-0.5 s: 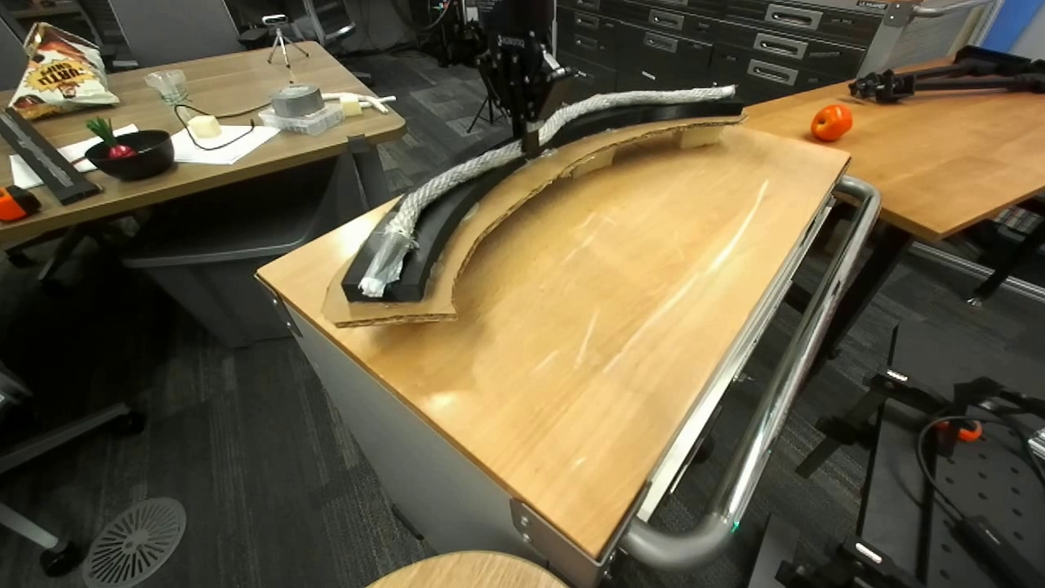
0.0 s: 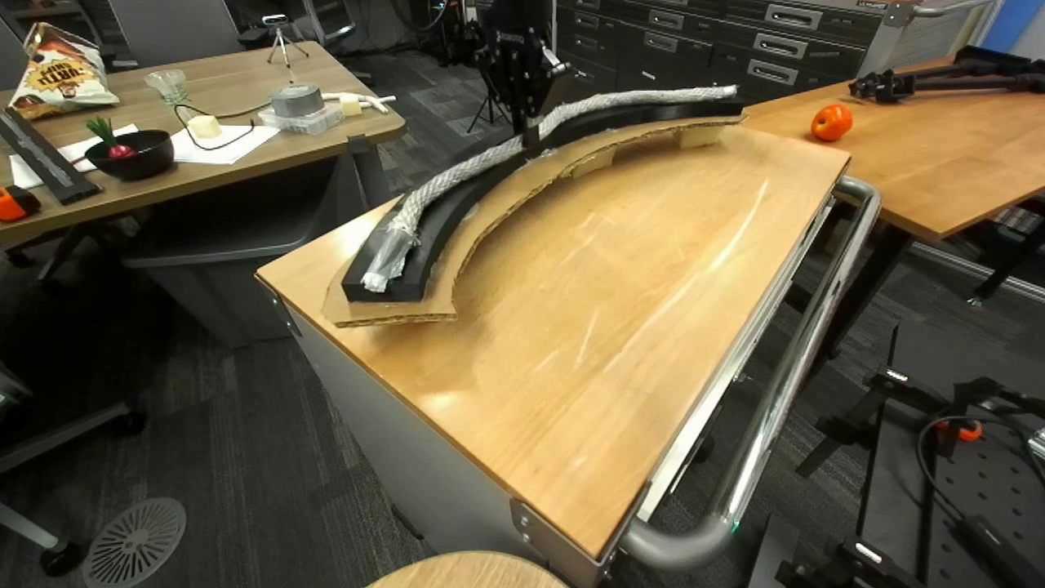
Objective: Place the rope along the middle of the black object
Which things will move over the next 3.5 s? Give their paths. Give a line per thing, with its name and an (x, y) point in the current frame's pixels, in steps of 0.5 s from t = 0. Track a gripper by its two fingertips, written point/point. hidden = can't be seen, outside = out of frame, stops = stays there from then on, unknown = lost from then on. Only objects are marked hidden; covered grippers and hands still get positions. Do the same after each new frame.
gripper: (525, 144)/(531, 146) (518, 145)/(524, 147) (509, 145)/(516, 147) (507, 143)/(513, 145) (497, 144)/(503, 147) (479, 135)/(505, 147) (474, 63)/(533, 80) outside

